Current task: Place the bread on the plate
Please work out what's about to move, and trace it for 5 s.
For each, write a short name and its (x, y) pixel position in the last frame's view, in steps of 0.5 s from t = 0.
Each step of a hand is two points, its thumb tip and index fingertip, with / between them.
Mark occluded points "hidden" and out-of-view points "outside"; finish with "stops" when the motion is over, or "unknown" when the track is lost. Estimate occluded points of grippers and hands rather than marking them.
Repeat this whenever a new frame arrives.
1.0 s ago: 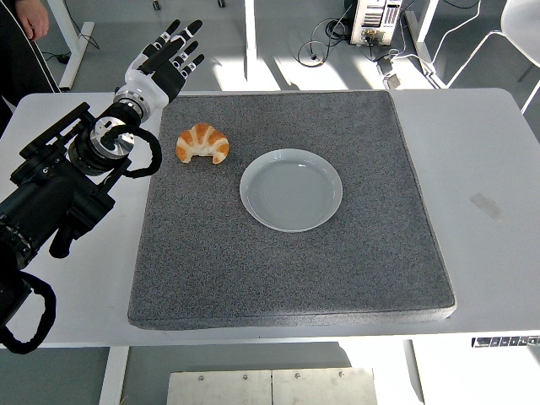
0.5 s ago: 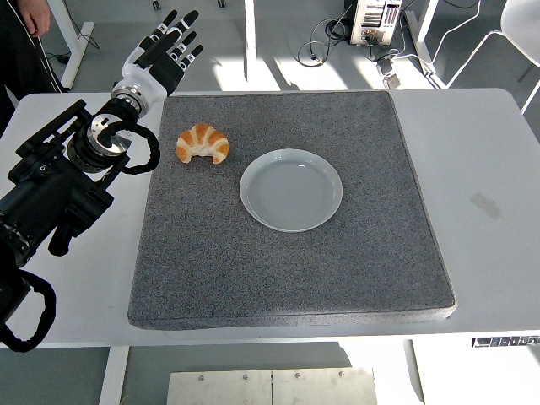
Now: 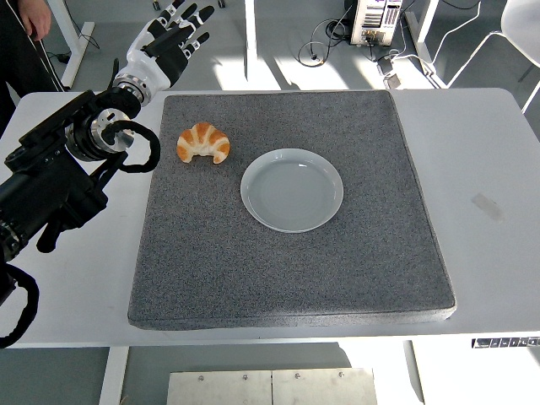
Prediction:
croissant bread: (202, 143) (202, 143) (202, 143) (202, 143) (203, 144) (203, 149) (205, 151) (231, 104) (282, 118) (268, 149) (270, 166)
black and white robot hand: (212, 9)/(183, 0) (216, 26)/(187, 0) (199, 81)/(195, 20) (198, 150)/(206, 96) (204, 161)/(213, 114) (205, 154)/(213, 128) (207, 149)/(215, 136) (233, 102)/(243, 88) (286, 114)/(298, 103) (272, 145)/(284, 136) (273, 162)/(286, 154)
human hand: (30, 34)/(38, 39) (30, 34)/(37, 39) outside (27, 39)/(34, 42) (32, 39)/(39, 43) outside outside (17, 22)/(35, 20) (52, 109)/(74, 104) (37, 191)/(52, 188) (15, 156)/(25, 150)

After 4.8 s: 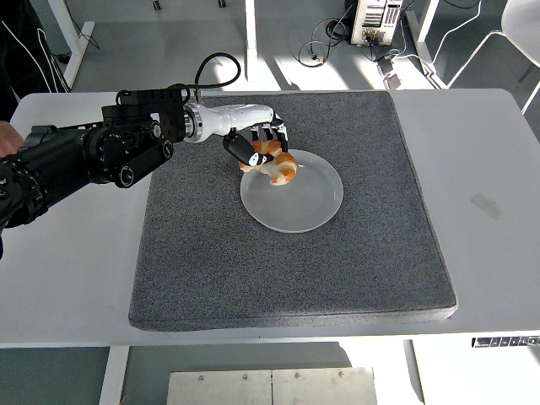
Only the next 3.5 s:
croissant bread: (269, 162) (271, 173) (269, 186) stops
black and white robot hand: (273, 158)/(285, 149) (275, 169)/(287, 161) (270, 183)/(293, 161) (285, 150)/(313, 93) (301, 89)/(305, 23) (265, 28)/(235, 0) (224, 14)/(189, 7) (201, 19)/(175, 15)
human hand: (15, 156)/(25, 150) outside outside outside outside outside outside (18, 49)/(24, 53)

